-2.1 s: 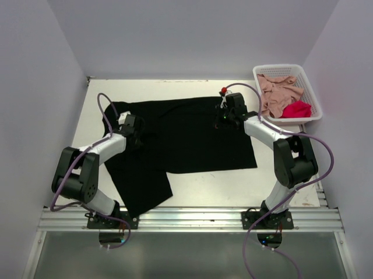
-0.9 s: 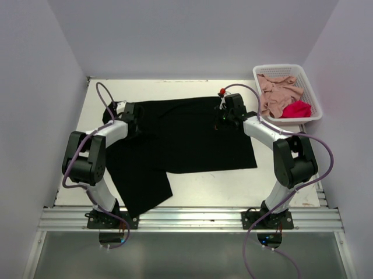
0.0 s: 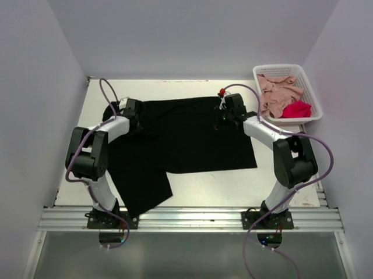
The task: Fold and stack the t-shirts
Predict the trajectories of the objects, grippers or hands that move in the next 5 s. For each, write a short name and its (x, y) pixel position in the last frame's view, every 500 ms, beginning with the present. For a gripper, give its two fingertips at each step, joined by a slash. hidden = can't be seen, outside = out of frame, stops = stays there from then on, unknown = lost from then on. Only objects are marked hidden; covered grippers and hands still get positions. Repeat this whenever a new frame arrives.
robot's left gripper: (132, 131)/(132, 131) (129, 128)/(129, 128) (120, 140)/(120, 140) (123, 144)/(123, 144) (124, 133)/(124, 133) (123, 129)/(123, 129) (124, 132)/(124, 132) (126, 138)/(126, 138) (128, 137)/(128, 137) (130, 139)/(130, 139) (127, 130)/(127, 130)

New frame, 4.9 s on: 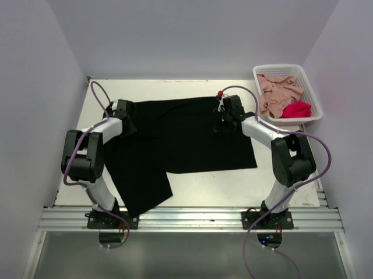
robot's left gripper: (128, 133)/(128, 133) (125, 126)/(125, 126) (124, 124)/(124, 124) (126, 138)/(126, 138) (126, 140)/(126, 140) (125, 135)/(125, 135) (125, 130)/(125, 130) (125, 131)/(125, 131) (126, 130)/(126, 130) (126, 130)/(126, 130) (122, 136)/(124, 135)

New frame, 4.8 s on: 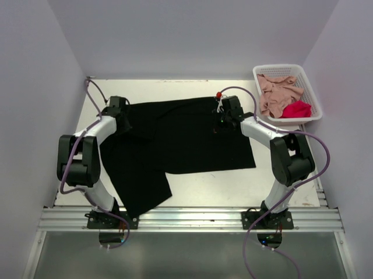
robot's left gripper: (124, 131)/(124, 131) (119, 145)/(128, 142) (123, 145)/(124, 145) (120, 148)/(120, 148) (120, 136)/(121, 136) (121, 135)/(122, 135) (122, 134)/(123, 134) (123, 134)/(123, 134) (123, 134)/(124, 134) (123, 134)/(124, 134) (122, 140)/(122, 140)
robot's right gripper: (211, 130)/(211, 130) (211, 130)/(211, 130) (211, 130)/(211, 130) (211, 130)/(211, 130) (197, 132)/(197, 132) (165, 130)/(165, 130) (157, 139)/(158, 139) (148, 137)/(150, 137) (148, 140)/(151, 140) (153, 138)/(154, 138) (158, 136)/(159, 136)

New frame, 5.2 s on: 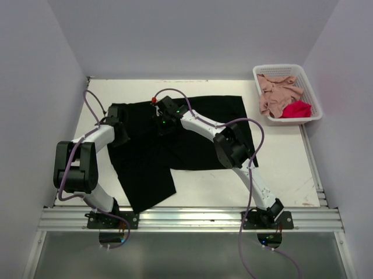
robot's left gripper: (122, 143)/(122, 143) (124, 137)/(125, 137) (127, 136)/(127, 136) (127, 136)/(127, 136) (124, 135)/(124, 135) (124, 141)/(124, 140) (123, 137)/(127, 136) (123, 136)/(128, 134) (125, 136)/(128, 134) (125, 132)/(127, 131) (125, 130)/(127, 129)

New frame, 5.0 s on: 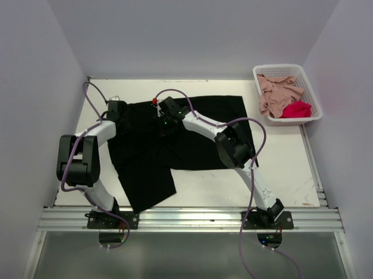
robot's left gripper: (125, 130)/(127, 129) (121, 136)/(124, 135) (126, 133)/(128, 132) (127, 133)/(127, 133) (124, 131)/(124, 131) (129, 142)/(129, 142) (131, 148)/(131, 148) (122, 149)/(138, 142) (131, 137)/(131, 137) (130, 130)/(130, 130) (125, 119)/(125, 119)
robot's right gripper: (160, 136)/(160, 136) (160, 136)/(160, 136) (160, 136)/(160, 136) (160, 136)/(161, 136) (160, 136)/(161, 136) (163, 137)/(163, 137) (162, 141)/(169, 138) (166, 141)/(173, 138) (173, 138)/(173, 138) (184, 133)/(184, 133) (203, 127)/(203, 127)

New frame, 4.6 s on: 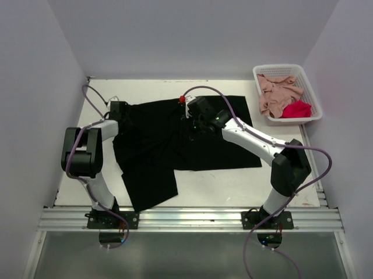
black t-shirt: (178, 143) (172, 140) (167, 138) stops
robot's left gripper: (129, 127)/(129, 127) (124, 117)/(124, 117) (118, 117)/(118, 117) (118, 106)/(118, 106) (134, 117)/(134, 117) stops
robot's right gripper: (188, 135)/(188, 135) (212, 123)/(212, 123) (221, 121)/(221, 121) (224, 114)/(229, 115) (231, 112)/(236, 113) (240, 115)/(245, 116) (234, 113)/(238, 114) (233, 112)/(235, 113) (240, 111)/(240, 111) (239, 105)/(249, 107) (239, 99)/(250, 101)

